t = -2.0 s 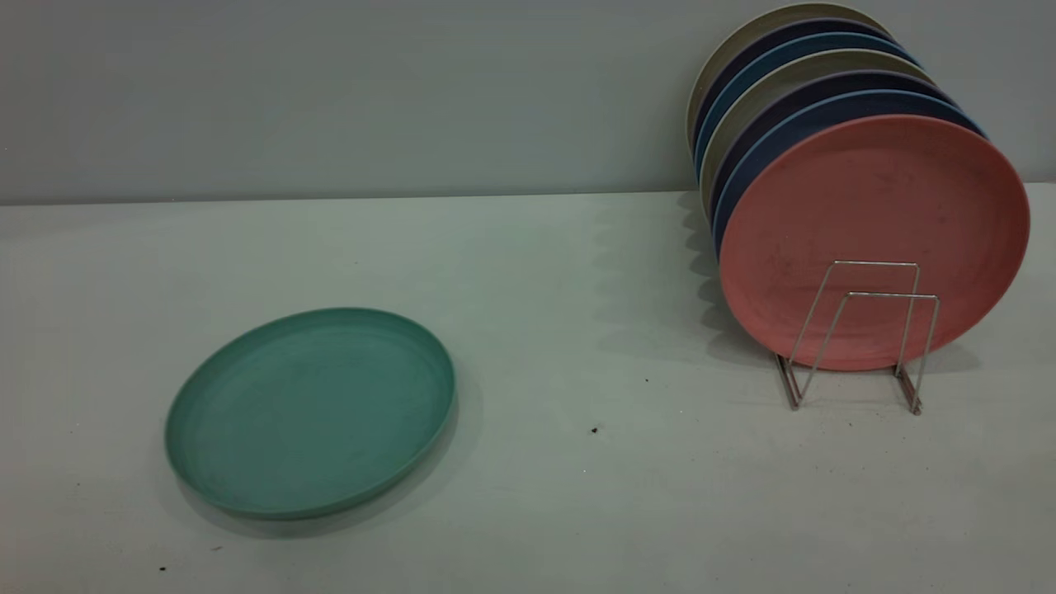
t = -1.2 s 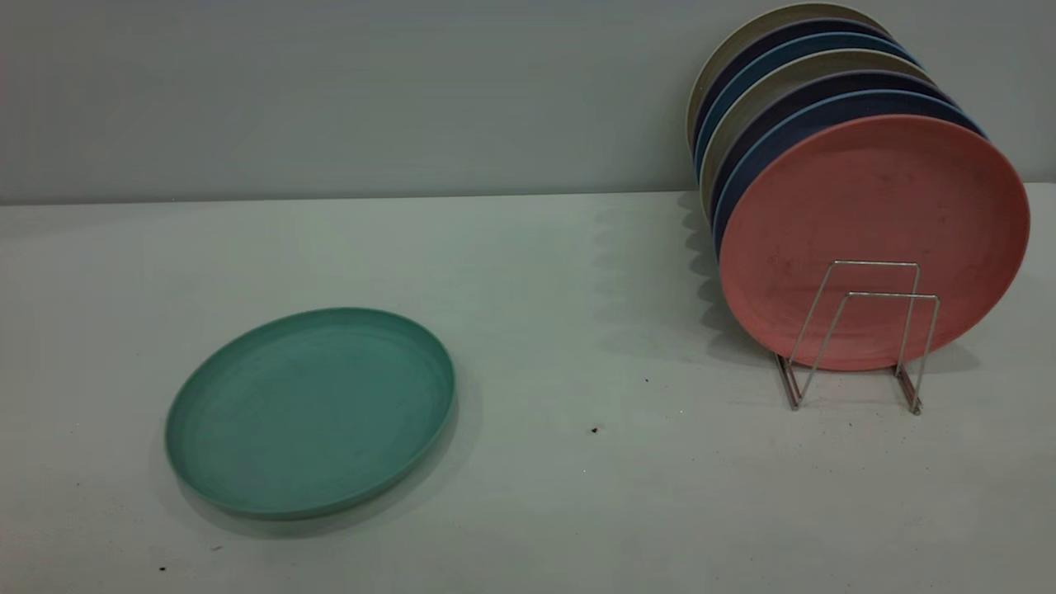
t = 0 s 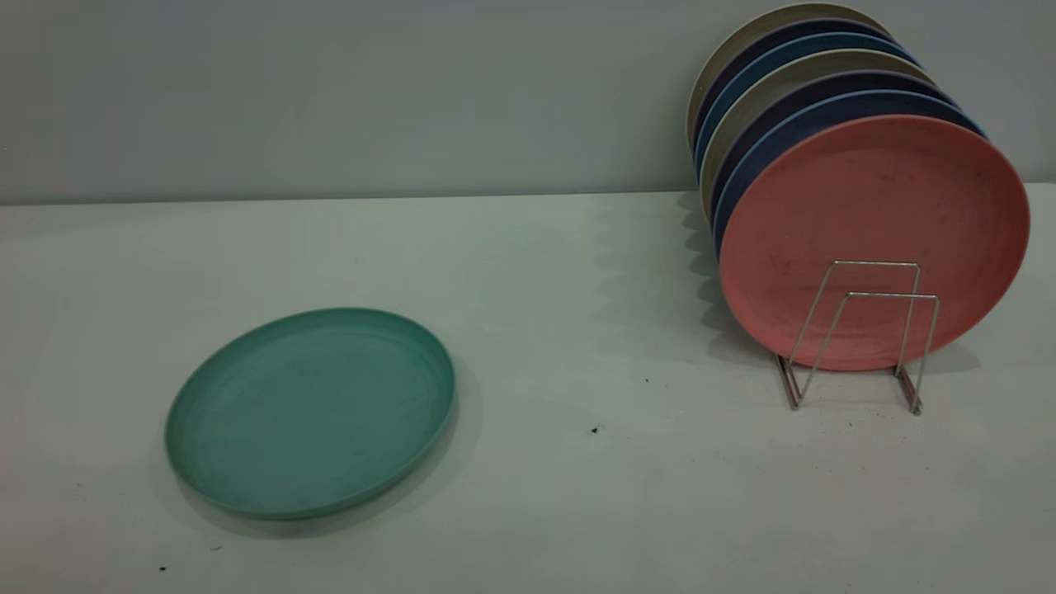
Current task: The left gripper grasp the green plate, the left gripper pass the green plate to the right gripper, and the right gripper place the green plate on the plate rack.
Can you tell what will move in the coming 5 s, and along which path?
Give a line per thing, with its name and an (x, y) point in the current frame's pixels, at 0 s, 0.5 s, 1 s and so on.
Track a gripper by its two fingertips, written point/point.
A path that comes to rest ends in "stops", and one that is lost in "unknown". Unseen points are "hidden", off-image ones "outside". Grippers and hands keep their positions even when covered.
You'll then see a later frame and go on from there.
green plate: (310, 412) (310, 412) (310, 412) (310, 412) (313, 412) (328, 409) (324, 412) (338, 292) (493, 307) (615, 318) (669, 313)
robot's left gripper: outside outside (264, 312)/(300, 282) (170, 366)/(195, 337) (127, 415)/(153, 384) (184, 448)/(210, 425) (185, 446)/(196, 438) (209, 319)/(210, 317) (363, 261)/(364, 260) (460, 287)/(462, 287) (513, 278)/(515, 277)
robot's right gripper: outside outside outside (1043, 176)/outside (1047, 165)/outside (1048, 164)/outside (1046, 162)/outside (1018, 164)/outside (849, 241)/(886, 256) (781, 285)/(811, 303) (787, 288)/(806, 299)

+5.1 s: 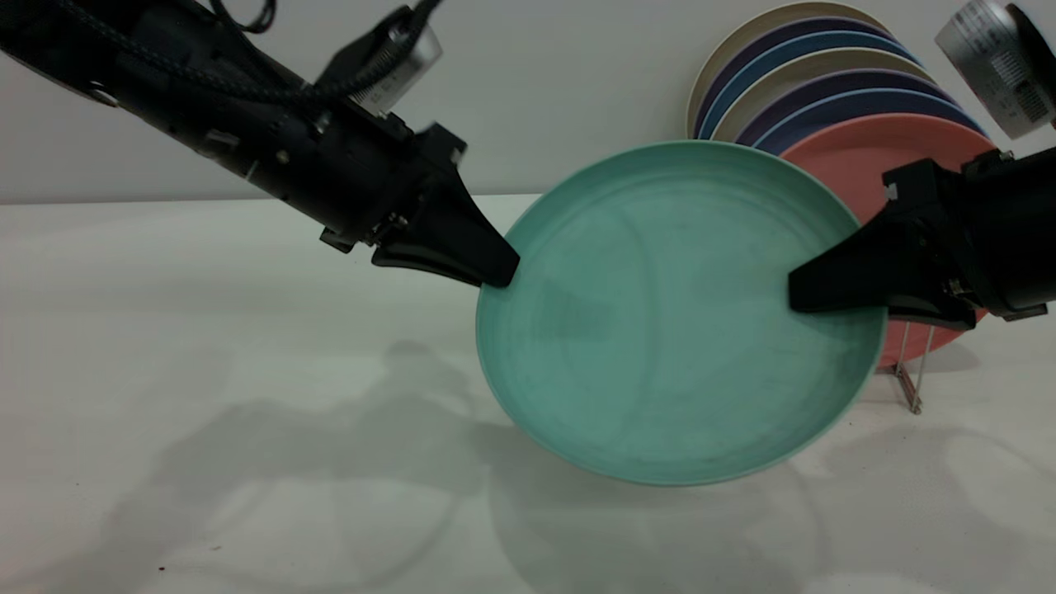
green plate: (681, 312) (691, 322) (883, 294) (944, 164) (938, 170) (931, 179) (904, 234) (894, 272) stops
robot's left gripper: (509, 274)/(511, 273) (406, 199)/(421, 139) (190, 304)/(220, 269) (178, 309)/(205, 279) (166, 317)/(196, 292) (166, 317)/(196, 292) (163, 314)/(196, 289) (89, 290)/(132, 278) outside outside outside
robot's right gripper: (794, 292)/(801, 297) (803, 294)/(807, 295) (963, 188)/(965, 182) (1008, 31)/(1008, 24) (1001, 2)/outside (973, 75)/(973, 68) (933, 120)/(933, 88) (926, 96)/(956, 93) outside outside outside

